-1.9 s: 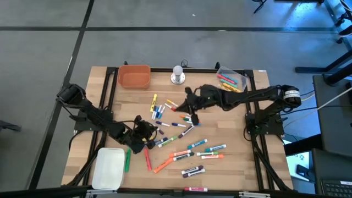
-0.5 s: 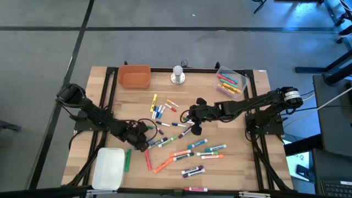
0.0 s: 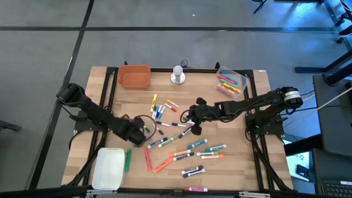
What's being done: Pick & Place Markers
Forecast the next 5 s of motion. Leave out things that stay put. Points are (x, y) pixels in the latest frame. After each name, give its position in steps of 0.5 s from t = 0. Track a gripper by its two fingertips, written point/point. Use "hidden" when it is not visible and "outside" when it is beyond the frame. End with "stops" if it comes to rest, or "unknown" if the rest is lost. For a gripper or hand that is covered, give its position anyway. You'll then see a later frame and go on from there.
yellow marker: hidden hidden hidden hidden hidden (157, 121) (164, 118) (170, 115) (176, 114) (177, 115) (185, 115)
robot's left gripper: (136, 128)/(138, 131) (122, 125)/(126, 128) (127, 124)/(129, 125) (136, 118)/(137, 119) (155, 118)/(157, 119) (162, 116)/(164, 117) (170, 115)/(172, 117) (171, 113)/(173, 115) (177, 112)/(178, 114) (177, 113)/(179, 117) (170, 112)/(173, 116)
robot's right gripper: (187, 117)/(187, 116) (189, 117)/(189, 117) (189, 118)/(189, 117) (181, 119)/(181, 119) (174, 125)/(174, 124) (172, 128)/(173, 123) (169, 124)/(170, 118) (169, 124)/(170, 118) (169, 123)/(169, 121) (171, 124)/(171, 122) (185, 114)/(186, 111)

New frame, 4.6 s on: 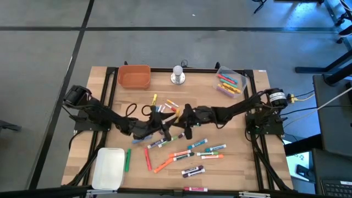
yellow marker: (177, 115) (187, 116) (196, 116) (199, 112) (210, 101) (225, 90) hidden hidden (233, 80) stops
light blue marker: (142, 141) (142, 141) (142, 141) (142, 141) (142, 141) (142, 141) (142, 141) (142, 141) (142, 141) (144, 144) (143, 148)
robot's left gripper: (175, 113)/(177, 117) (169, 111)/(172, 116) (167, 111)/(170, 114) (166, 107)/(169, 111) (168, 108)/(171, 112) (168, 112)/(171, 117) (171, 124)/(172, 129) (170, 126)/(171, 131) (151, 138)/(153, 142) (143, 136)/(145, 139) (141, 139)/(144, 142)
robot's right gripper: (173, 123)/(173, 121) (188, 113)/(189, 111) (193, 119)/(194, 116) (195, 113)/(197, 111) (213, 103)/(214, 101) (225, 99)/(226, 97) (229, 93)/(231, 91) (236, 87)/(240, 83) (214, 90)/(221, 84) (204, 105)/(210, 98) (202, 106)/(208, 100)

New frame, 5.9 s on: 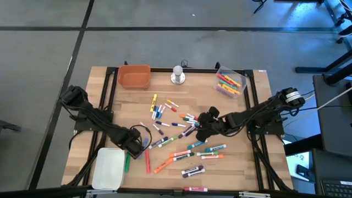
light blue marker: (143, 148) (143, 148) (143, 148) (143, 148) (144, 149) (145, 147) (149, 141) hidden hidden hidden hidden
green marker: (128, 160) (128, 160) (128, 160) (128, 160) (128, 160) (128, 160) (130, 159) (136, 158) (140, 157) (137, 158) (133, 159)
robot's left gripper: (127, 145)/(132, 150) (127, 149)/(131, 153) (131, 148)/(133, 150) (141, 141)/(141, 141) (142, 143)/(145, 146) (139, 145)/(142, 148) (149, 137)/(151, 138) (165, 128)/(166, 130) (169, 125)/(170, 127) (170, 127)/(172, 130) (163, 129)/(165, 134)
robot's right gripper: (195, 125)/(199, 117) (195, 124)/(199, 116) (195, 123)/(199, 116) (195, 122)/(200, 115) (195, 123)/(200, 115) (194, 122)/(199, 115) (183, 124)/(188, 118) (168, 127)/(171, 121) (166, 125)/(168, 119) (168, 122)/(169, 120) (215, 82)/(217, 80)

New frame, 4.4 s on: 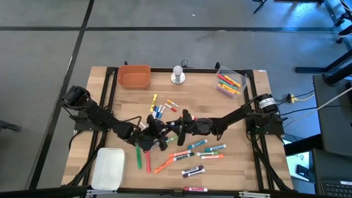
green marker: (138, 157) (134, 158) (130, 159) (128, 160) (128, 160) (129, 156) (130, 154) hidden hidden hidden (145, 135)
robot's left gripper: (171, 126)/(172, 129) (164, 130)/(166, 135) (162, 127)/(165, 132) (158, 129)/(160, 134) (138, 150)/(141, 155) (128, 151)/(131, 155) (132, 141)/(135, 145) (136, 153)/(136, 158) (134, 159)/(132, 165) (136, 158)/(135, 160) (152, 138)/(152, 140)
robot's right gripper: (166, 124)/(167, 122) (202, 92)/(204, 90) (227, 75)/(229, 74) (222, 82)/(229, 78) (192, 99)/(195, 93) (193, 114)/(195, 105) (193, 114)/(196, 105) (192, 113)/(196, 104) (190, 114)/(193, 106) (190, 115)/(193, 106) (189, 109)/(194, 101)

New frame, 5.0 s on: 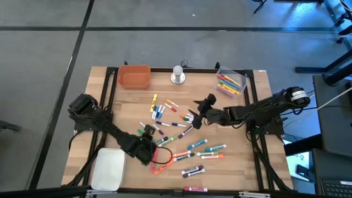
green marker: (145, 135) hidden hidden (174, 109) (176, 111) (178, 111) (189, 106) (203, 98) hidden hidden (227, 78)
robot's left gripper: (152, 138)/(152, 140) (159, 119)/(160, 121) (167, 107)/(168, 109) (179, 107)/(180, 109) (177, 105)/(178, 107) (178, 106)/(178, 109) (176, 106)/(177, 110) (174, 103)/(175, 107) (173, 102)/(175, 106) (169, 104)/(171, 108) (155, 135)/(156, 138)
robot's right gripper: (189, 109)/(194, 101) (189, 111)/(193, 105) (189, 107)/(192, 103) (187, 117)/(189, 113) (184, 114)/(186, 107) (170, 114)/(173, 108) (186, 105)/(187, 103) (215, 88)/(216, 86) (231, 80)/(233, 78) (224, 87)/(230, 80) (207, 104)/(212, 98)

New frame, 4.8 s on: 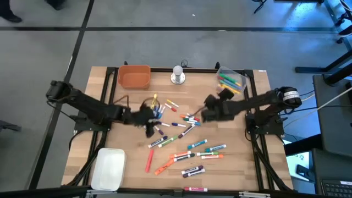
pinkish-red marker: (149, 161) hidden hidden hidden hidden (169, 133) (173, 121) (175, 120) (175, 118) stops
navy and white marker: (158, 142) (158, 142) (158, 142) (158, 142) (161, 139) (166, 135) (166, 137) stops
robot's left gripper: (159, 119)/(160, 123) (149, 154)/(147, 157) (154, 156)/(149, 159) (154, 156)/(149, 158) (156, 148)/(154, 150) (168, 136)/(167, 138) (176, 120)/(176, 122) (177, 120)/(177, 123) (177, 117)/(177, 119) stops
robot's right gripper: (212, 99)/(218, 92) (205, 110)/(211, 103) (206, 112)/(210, 105) (205, 113)/(210, 106) (197, 118)/(202, 110) (185, 136)/(185, 127) (181, 122)/(184, 114) (179, 120)/(180, 112) (179, 121)/(180, 112) (179, 119)/(180, 111) (179, 117)/(181, 108)

